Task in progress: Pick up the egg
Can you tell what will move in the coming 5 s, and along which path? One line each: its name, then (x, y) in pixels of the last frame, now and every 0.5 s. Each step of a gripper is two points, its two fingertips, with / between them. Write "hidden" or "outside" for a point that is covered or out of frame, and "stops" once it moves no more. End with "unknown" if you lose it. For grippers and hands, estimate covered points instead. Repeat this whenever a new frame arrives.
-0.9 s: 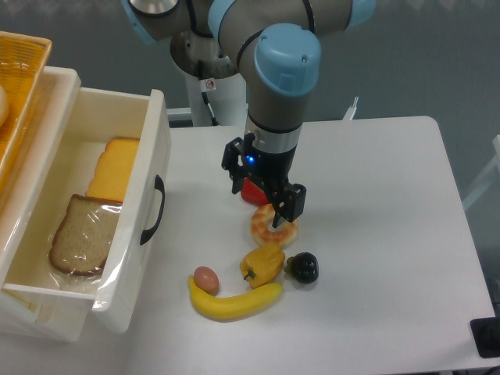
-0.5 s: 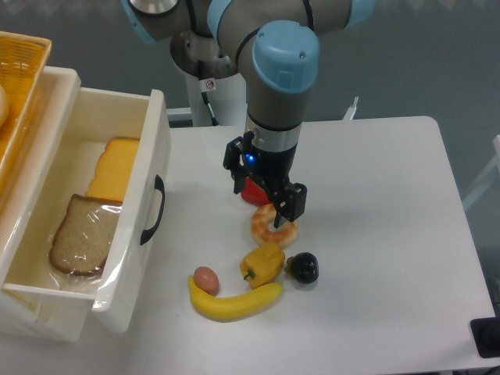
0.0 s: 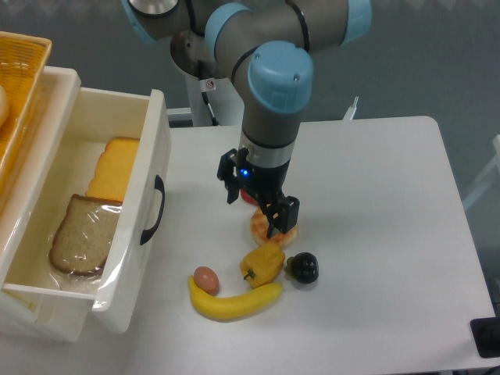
gripper: (271, 233)/(236, 200) (257, 256)/(220, 227) (237, 273)/(207, 240) (238, 265)/(201, 240) (240, 264)/(195, 257) (234, 267)/(191, 266) (233, 268)/(191, 269) (238, 264)/(197, 273) (237, 266)/(196, 276) (238, 270)/(198, 281) (238, 270)/(199, 280)

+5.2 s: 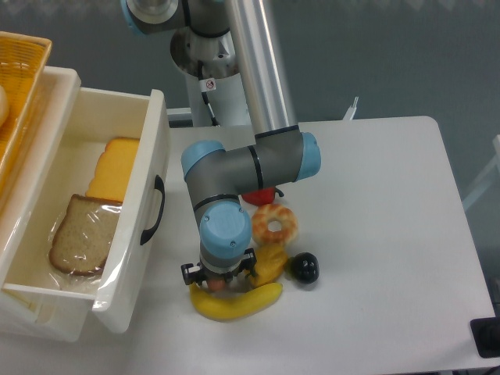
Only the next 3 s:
brown egg: (216, 280) (215, 280) (218, 279) (221, 277) (231, 270) (241, 263) (247, 259)
gripper: (234, 271)/(201, 279) (231, 272)/(204, 278) (225, 275)/(211, 278) (221, 275)/(216, 275) (221, 274)/(218, 273) (238, 267)/(234, 265) (255, 258)/(252, 256)

